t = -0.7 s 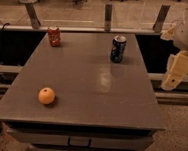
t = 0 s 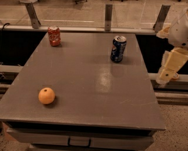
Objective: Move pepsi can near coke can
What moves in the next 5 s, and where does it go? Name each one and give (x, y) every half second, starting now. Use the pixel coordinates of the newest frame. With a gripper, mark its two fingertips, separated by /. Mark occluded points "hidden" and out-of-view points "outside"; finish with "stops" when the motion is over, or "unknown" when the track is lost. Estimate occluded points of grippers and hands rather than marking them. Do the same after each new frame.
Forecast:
blue pepsi can: (118, 49) (118, 49) (118, 49) (118, 49) (118, 49) (117, 48) (116, 45) (118, 38) (114, 36) (104, 34) (85, 29)
robot gripper: (159, 81)/(157, 35) (147, 71)/(148, 33) (135, 62)/(138, 32) (125, 61)/(129, 34) (117, 59)/(122, 35) (110, 56)/(116, 37) (109, 50)/(114, 34) (110, 42)/(114, 27) (106, 38)/(111, 24) (96, 36)/(101, 23) (76, 31)/(81, 19)

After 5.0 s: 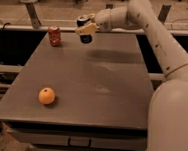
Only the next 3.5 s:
blue pepsi can: (85, 29) (73, 30) (67, 33) (65, 36) stops
robot gripper: (76, 31)/(81, 19) (64, 31)/(70, 21) (58, 34)/(64, 24) (56, 37)/(62, 28) (55, 37)/(62, 29) (57, 42)/(72, 25) (71, 40)/(89, 19) (99, 28)/(117, 5)

